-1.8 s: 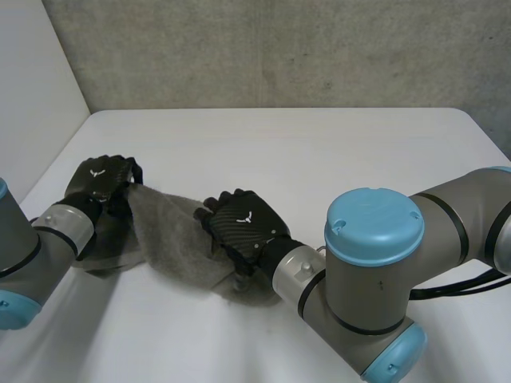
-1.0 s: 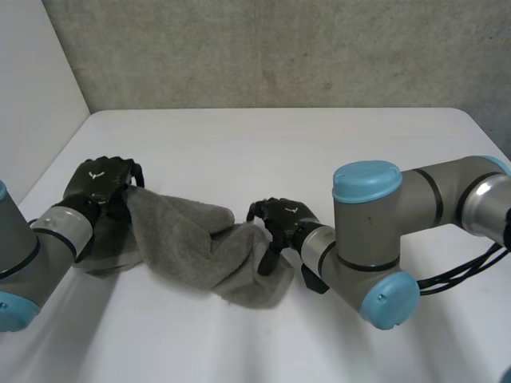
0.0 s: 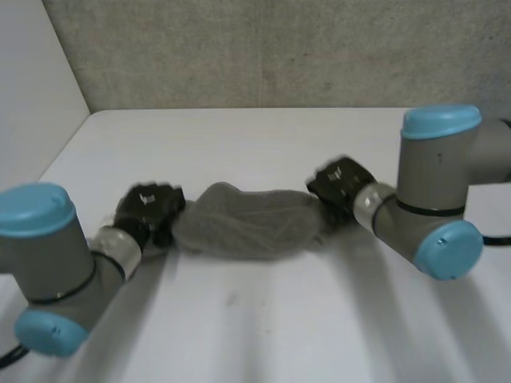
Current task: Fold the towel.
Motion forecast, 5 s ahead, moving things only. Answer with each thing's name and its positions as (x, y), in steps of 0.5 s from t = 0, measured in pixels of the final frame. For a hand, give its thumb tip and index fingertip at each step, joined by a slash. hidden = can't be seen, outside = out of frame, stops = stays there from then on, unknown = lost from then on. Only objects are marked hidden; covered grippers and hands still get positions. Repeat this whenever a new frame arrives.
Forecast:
grey towel: (240, 223) (258, 246) (273, 265) (271, 267) (267, 262) (261, 247) (255, 231) (252, 222) (252, 222) (252, 223) (262, 227)
left robot hand: (168, 238)/(181, 215) (169, 259)/(185, 214) (171, 274)/(189, 215) (180, 265)/(194, 228) (184, 262)/(197, 235) (181, 269)/(196, 233) (178, 275)/(195, 231) (172, 251)/(187, 196) (183, 248)/(205, 200) (179, 237)/(194, 215) (143, 243)/(158, 220)
right robot hand: (329, 217)/(313, 194) (364, 232)/(336, 189) (387, 244)/(351, 187) (363, 244)/(336, 202) (350, 242)/(328, 212) (353, 238)/(333, 212) (356, 234)/(337, 213) (359, 234)/(341, 214) (356, 240)/(339, 221) (355, 242)/(339, 223) (378, 247)/(356, 208)

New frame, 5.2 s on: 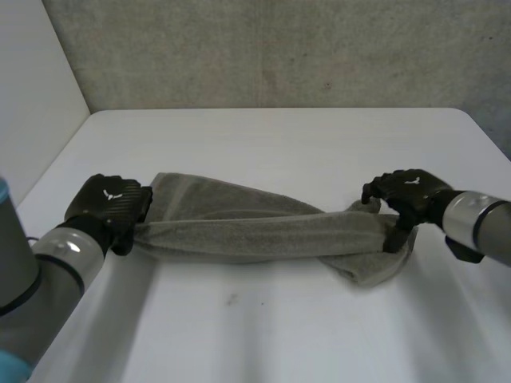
grey towel: (267, 228) (264, 231) (261, 234) (259, 234) (259, 207) (244, 108) (252, 231) (247, 111) (266, 182) (281, 216) (288, 223)
left robot hand: (125, 247)/(141, 221) (121, 250)/(134, 226) (117, 253)/(127, 230) (115, 252)/(125, 230) (117, 201)/(127, 177) (6, 60)/(19, 24) (113, 154)/(125, 141) (106, 76)/(119, 70) (146, 202)/(155, 185) (130, 233)/(145, 211) (148, 215)/(160, 195)
right robot hand: (390, 250)/(365, 201) (396, 252)/(370, 208) (403, 254)/(376, 216) (398, 247)/(377, 219) (403, 168)/(388, 150) (497, 46)/(481, 16) (422, 134)/(402, 118) (414, 73)/(395, 65) (401, 196)/(381, 177) (445, 228)/(421, 209) (444, 215)/(425, 196)

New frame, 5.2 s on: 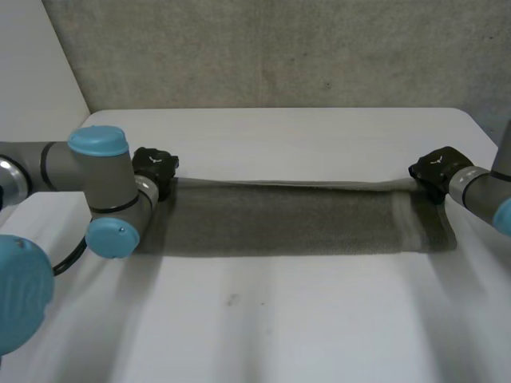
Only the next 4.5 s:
grey towel: (289, 219) (289, 219) (301, 219) (317, 217) (309, 219) (286, 226) (285, 227) (285, 227) (285, 227) (260, 219)
left robot hand: (164, 194)/(172, 178) (156, 221)/(172, 159) (149, 242)/(164, 170) (146, 252)/(160, 176) (143, 244)/(157, 167) (147, 242)/(160, 165) (146, 245)/(159, 166) (144, 242)/(155, 162) (145, 241)/(155, 161) (144, 231)/(151, 150)
right robot hand: (432, 197)/(417, 180) (442, 212)/(416, 158) (462, 225)/(439, 184) (427, 204)/(406, 177) (314, 193)/(283, 158) (331, 248)/(299, 204) (337, 224)/(307, 183) (307, 220)/(275, 162) (357, 253)/(333, 219) (277, 219)/(252, 188)

